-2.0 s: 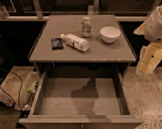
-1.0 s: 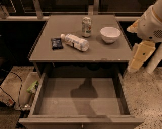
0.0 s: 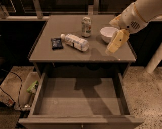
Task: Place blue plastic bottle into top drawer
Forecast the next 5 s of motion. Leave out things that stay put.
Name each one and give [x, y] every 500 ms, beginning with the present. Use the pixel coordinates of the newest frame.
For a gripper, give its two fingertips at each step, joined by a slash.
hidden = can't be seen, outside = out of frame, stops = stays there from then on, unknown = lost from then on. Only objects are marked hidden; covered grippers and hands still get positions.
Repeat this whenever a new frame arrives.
robot gripper: [108, 53]/[110, 23] [105, 52]/[107, 24] [95, 51]/[99, 26] [87, 51]/[93, 28] [82, 51]/[88, 31] [77, 50]/[84, 32] [73, 49]/[80, 33] [74, 48]/[80, 35] [76, 46]/[80, 38] [76, 46]/[80, 38] [80, 48]/[84, 40]

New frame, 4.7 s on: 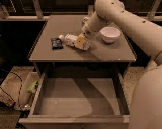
blue plastic bottle: [75, 42] [80, 45] [84, 48] [86, 55] [85, 72] [84, 84] [85, 89] [86, 95] [88, 93] [88, 87] [88, 84]
robot gripper: [76, 46]/[80, 38] [82, 50]/[85, 40] [87, 53]/[90, 43] [91, 62]/[94, 50] [89, 80]/[92, 68] [87, 92]/[92, 80] [87, 97]/[91, 85] [87, 102]/[92, 91] [90, 100]/[94, 90] [89, 93]/[93, 84] [89, 90]/[93, 81]

